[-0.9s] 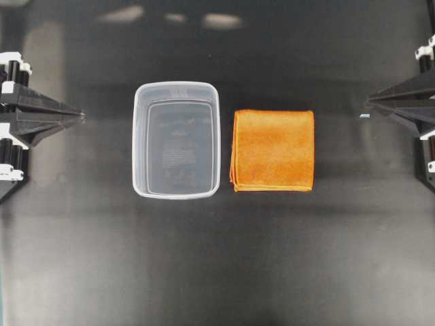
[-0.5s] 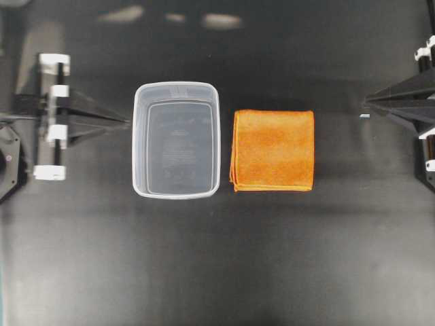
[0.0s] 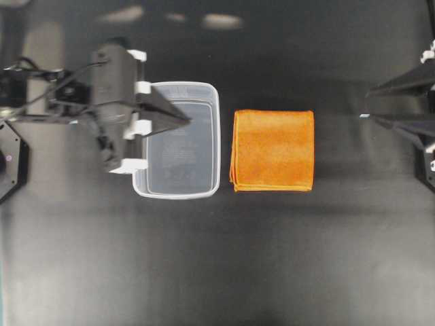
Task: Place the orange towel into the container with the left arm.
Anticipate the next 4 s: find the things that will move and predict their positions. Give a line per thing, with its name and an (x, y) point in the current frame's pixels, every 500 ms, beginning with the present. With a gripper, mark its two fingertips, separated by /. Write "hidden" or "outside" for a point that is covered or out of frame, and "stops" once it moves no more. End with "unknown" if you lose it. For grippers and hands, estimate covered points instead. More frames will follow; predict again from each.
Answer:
orange towel: (273, 150) (273, 150) (273, 150) (273, 150) (270, 153) (239, 145) (217, 145) (200, 147) (183, 150)
robot's left gripper: (184, 117)/(184, 122) (237, 94)/(239, 145) (284, 118)/(282, 163) (277, 132)/(274, 173) (272, 157)/(271, 163) (256, 136)/(256, 143) (181, 124)/(181, 131) (174, 121)/(173, 128) (181, 108)/(180, 145)
robot's right gripper: (374, 120)/(372, 90) (397, 128)/(392, 68) (418, 127)/(412, 66) (418, 127)/(412, 67) (418, 125)/(412, 66) stops

